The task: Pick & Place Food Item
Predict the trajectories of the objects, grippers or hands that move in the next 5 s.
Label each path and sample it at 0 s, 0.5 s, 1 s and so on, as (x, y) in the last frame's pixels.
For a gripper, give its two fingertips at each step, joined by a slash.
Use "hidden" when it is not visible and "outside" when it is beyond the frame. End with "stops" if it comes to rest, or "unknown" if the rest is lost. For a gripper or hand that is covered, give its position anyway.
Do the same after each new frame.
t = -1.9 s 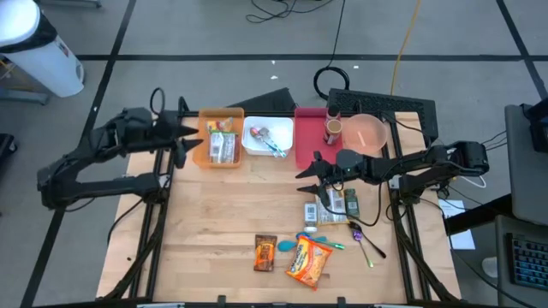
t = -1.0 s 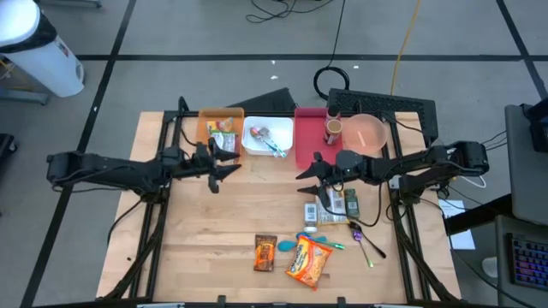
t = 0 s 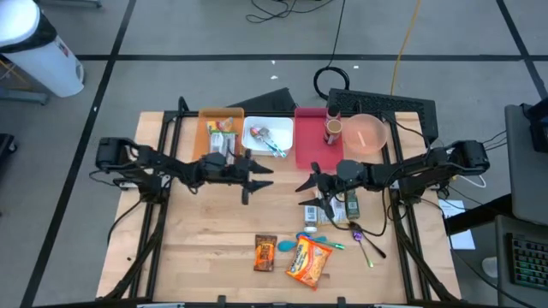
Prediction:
black spoon: (366, 238) (366, 238) (366, 238) (366, 238) (366, 238) (366, 238) (366, 238) (366, 238) hidden hidden (349, 230)
robot's left gripper: (273, 173)/(273, 183) (284, 184)/(283, 194) (287, 201)/(285, 212) (282, 201)/(281, 212) (277, 202)/(276, 213) (278, 196)/(277, 206) (282, 175)/(282, 185) (282, 173)/(282, 184) (282, 173)/(282, 184) (282, 174)/(283, 185) (282, 189)/(281, 200)
robot's right gripper: (298, 203)/(295, 192) (302, 208)/(299, 197) (311, 232)/(305, 220) (326, 224)/(324, 212) (344, 232)/(345, 221) (359, 231)/(364, 224) (361, 239)/(366, 232) (364, 236)/(369, 229) (367, 233)/(367, 232) (374, 231)/(374, 231) (348, 226)/(348, 226)

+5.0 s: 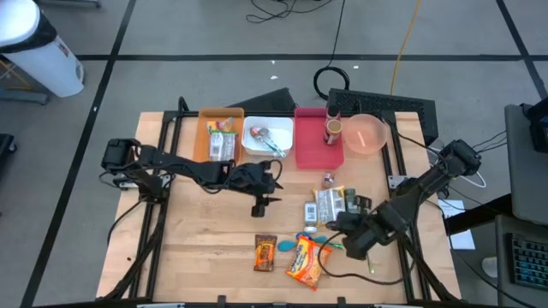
black spoon: (349, 230) (321, 221) (313, 214) (310, 210) (309, 208) (307, 207) (306, 205) (302, 205) (277, 189) (270, 169) (268, 162)
robot's left gripper: (282, 189)/(281, 200) (288, 205)/(285, 216) (289, 205)/(287, 217) (292, 210)/(290, 222) (294, 209)/(291, 221) (294, 203)/(293, 211) (294, 205)/(294, 206) (291, 199)/(291, 199) (273, 185)/(273, 185) (264, 163)/(264, 163) (254, 152)/(254, 152)
robot's right gripper: (348, 226)/(348, 226) (315, 222)/(315, 222) (307, 215)/(307, 215) (304, 212)/(304, 212) (301, 212)/(301, 212) (300, 211)/(300, 211) (299, 212)/(299, 211) (306, 215)/(302, 208) (309, 205)/(305, 194) (299, 194)/(299, 183) (307, 190)/(307, 179)

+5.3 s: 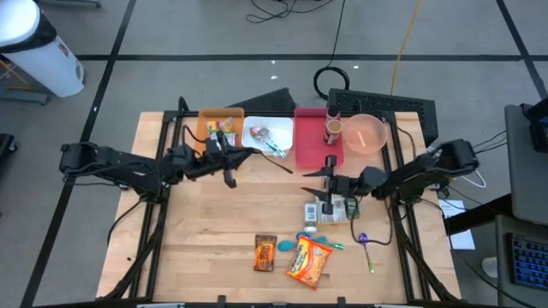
black spoon: (268, 159) (269, 163) (269, 163) (268, 163) (267, 164) (265, 158) (270, 140) stops
robot's left gripper: (254, 150)/(254, 150) (255, 154)/(255, 154) (255, 154)/(255, 154) (255, 154)/(256, 156) (256, 156)/(257, 165) (246, 154)/(246, 169) (236, 156)/(236, 171) stops
robot's right gripper: (302, 187)/(302, 176) (287, 181)/(288, 170) (287, 177)/(287, 173) (287, 172)/(287, 171) (287, 170)/(287, 170) (285, 161)/(285, 161) (287, 141)/(287, 141) (278, 138)/(278, 138) stops

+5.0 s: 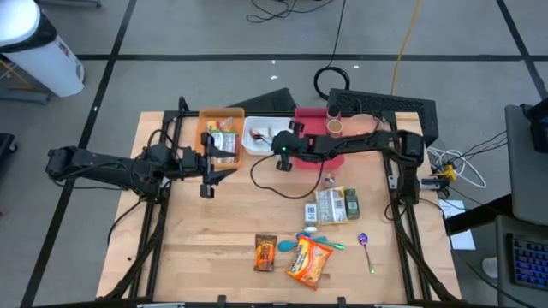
robot's left gripper: (237, 156)/(238, 169) (238, 154)/(239, 168) (238, 155)/(239, 168) (239, 156)/(240, 170) (241, 157)/(242, 171) (258, 166)/(258, 178) (260, 178)/(259, 191) (260, 186)/(258, 200) (261, 193)/(258, 210) (258, 212)/(257, 226) (268, 222)/(266, 236)
robot's right gripper: (280, 142)/(280, 142) (280, 143)/(280, 143) (278, 146)/(280, 139) (283, 151)/(286, 141) (276, 186)/(276, 175) (285, 194)/(285, 182) (286, 200)/(285, 189) (287, 203)/(286, 188) (289, 208)/(288, 192) (295, 213)/(293, 198) (306, 208)/(303, 192)

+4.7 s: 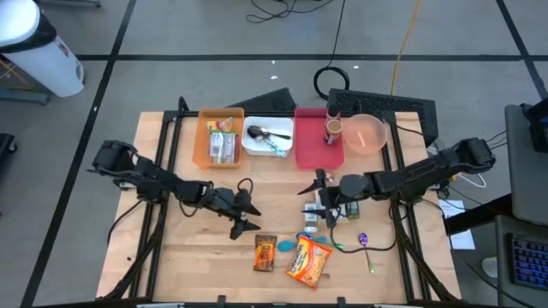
brown and orange snack packet: (265, 253) (265, 253) (265, 253) (265, 253) (265, 253) (265, 253) (265, 253) (264, 250) (267, 241) (278, 227) (285, 213)
robot's left gripper: (260, 216)/(259, 229) (268, 220)/(266, 234) (262, 222)/(261, 236) (262, 228)/(262, 241) (259, 236)/(258, 248) (257, 237)/(256, 248) (255, 239)/(255, 243) (258, 240)/(258, 240) (268, 225)/(268, 225) (276, 215)/(276, 215) (281, 203)/(281, 204)
robot's right gripper: (301, 210)/(298, 195) (307, 208)/(304, 192) (306, 208)/(303, 192) (306, 208)/(303, 192) (306, 208)/(303, 192) (306, 208)/(303, 192) (306, 208)/(303, 192) (306, 208)/(303, 192) (306, 207)/(303, 191) (305, 197)/(305, 181) (306, 198)/(306, 182)

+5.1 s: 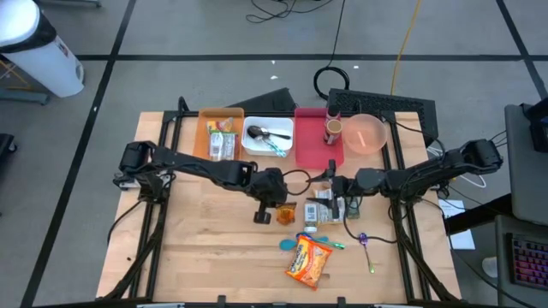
brown and orange snack packet: (285, 212) (288, 209) (291, 205) (293, 202) (292, 201) (292, 198) (295, 190) (299, 175) (302, 160) (305, 148) (307, 141)
robot's left gripper: (281, 203)/(281, 203) (284, 200)/(284, 201) (286, 197)/(286, 197) (286, 196)/(286, 196) (288, 195)/(288, 196) (286, 190)/(286, 192) (261, 177)/(261, 180) (260, 178)/(260, 181) (255, 184)/(255, 187) stops
robot's right gripper: (306, 198)/(306, 182) (298, 204)/(297, 188) (291, 206)/(289, 192) (290, 201)/(290, 193) (290, 196)/(290, 196) (290, 192)/(290, 192) (294, 186)/(294, 186) (302, 166)/(302, 166) (304, 151)/(304, 151) (309, 136)/(309, 136) (305, 130)/(305, 130)

